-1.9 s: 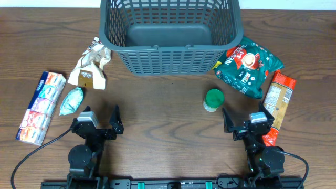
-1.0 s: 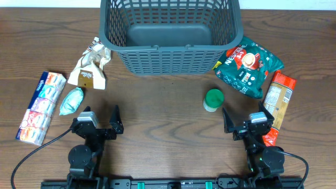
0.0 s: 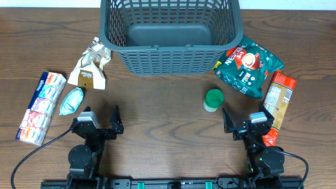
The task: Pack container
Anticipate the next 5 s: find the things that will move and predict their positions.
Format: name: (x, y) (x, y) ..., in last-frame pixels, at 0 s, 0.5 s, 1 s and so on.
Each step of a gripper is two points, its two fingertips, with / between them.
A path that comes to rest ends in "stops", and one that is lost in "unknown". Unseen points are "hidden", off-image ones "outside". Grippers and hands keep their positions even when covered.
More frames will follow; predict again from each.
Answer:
robot's left gripper: (90, 107)/(116, 106) (90, 107)/(116, 106) (90, 107)/(116, 106) (85, 120)/(112, 117) (71, 110)/(103, 106) stops
robot's right gripper: (227, 109)/(255, 103) (227, 109)/(255, 103) (225, 109)/(253, 102) (229, 108)/(255, 104) (224, 100)/(250, 99) (222, 101)/(249, 101) (213, 92)/(238, 89) (204, 85)/(228, 80) (203, 88)/(227, 83) (202, 95)/(226, 90) (203, 103)/(225, 98)

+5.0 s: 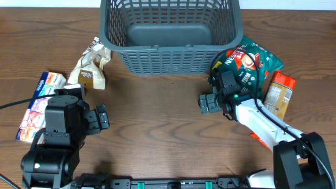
green-lidded jar: (213, 100) (213, 100) (214, 100) (216, 100) (217, 99) (228, 102) hidden (217, 20) (207, 39) hidden hidden
robot's right gripper: (203, 103)/(225, 98) (203, 103)/(225, 99) (207, 100)/(220, 98) (207, 100)/(220, 98) (210, 101)/(223, 99) (223, 102)/(237, 103) (241, 54)/(259, 55) (210, 15)/(226, 14) (199, 37)/(212, 35) (196, 50)/(208, 48) (195, 55)/(207, 54)

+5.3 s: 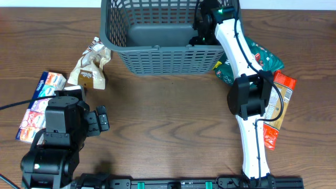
green Nescafe bag: (247, 66) (247, 66) (247, 66) (247, 66) (247, 66) (247, 66) (244, 66) (242, 65) (244, 67) (262, 47) (267, 17)
robot's right gripper: (193, 57)/(208, 54) (191, 57)/(209, 53) (199, 20)/(226, 14) (309, 5)/outside (278, 39)/(300, 54) (255, 66)/(273, 76) (238, 71)/(256, 79) (245, 72)/(247, 73) (247, 74)/(248, 75) (284, 49)/(286, 50) (292, 2)/(295, 2)

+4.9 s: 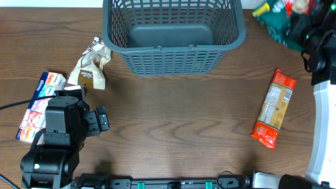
green Nescafe bag: (286, 19) (188, 9) (176, 25) (179, 34) (181, 33) stops
beige and brown pouch: (91, 66) (91, 66) (91, 66) (91, 66) (91, 66) (91, 66) (91, 66) (91, 66) (91, 65) (91, 64) (82, 53)
robot's left gripper: (69, 112)/(102, 108) (69, 112)/(102, 108) (69, 112)/(102, 108) (69, 112)/(102, 108) (69, 112)/(102, 108) (52, 73)/(90, 70) (56, 49)/(86, 48) (74, 57)/(98, 60) (80, 59)/(103, 64) (89, 63)/(97, 65) (84, 58)/(89, 58)
robot's right gripper: (301, 15)/(304, 16) (210, 1)/outside (192, 29)/(193, 28) (185, 33)/(200, 26) (187, 17)/(213, 5) outside (326, 10)/outside (327, 8)/outside (327, 8)/outside (327, 14)/outside outside

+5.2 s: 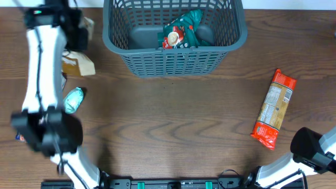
beige and brown pouch: (78, 49) (93, 23) (142, 19) (160, 28) (156, 35) stops
robot's left gripper: (70, 44)/(76, 44) (76, 7)/(84, 10) outside (153, 25)/(158, 32) (139, 3)/(157, 27) (33, 34)/(76, 45) (36, 80)/(69, 78) (55, 100)/(82, 98) (64, 106)/(89, 104) (69, 104)/(85, 103) (64, 53)/(66, 53)
robot's right gripper: outside (328, 47)/outside (324, 47)/outside stops

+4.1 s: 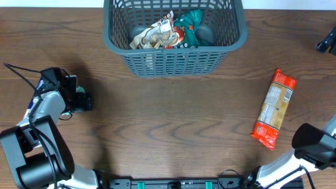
small teal packet: (74, 100) hidden hidden hidden (163, 24) (152, 33) (148, 34) stops
robot's left gripper: (64, 105)/(89, 103) (70, 99)/(82, 99) (63, 40)/(65, 40) outside (151, 25)/(155, 28) (138, 10)/(157, 28) (31, 4)/(73, 20) outside/(28, 66) (22, 83)/(48, 83) (31, 98)/(55, 99) (31, 108)/(54, 109)
robot's right gripper: (324, 48)/outside (323, 49)/outside (323, 49)/outside (323, 49)/outside (323, 50)/outside (323, 50)/outside (323, 50)/outside (324, 48)/outside (326, 44)/outside (331, 36)/outside (331, 36)/outside

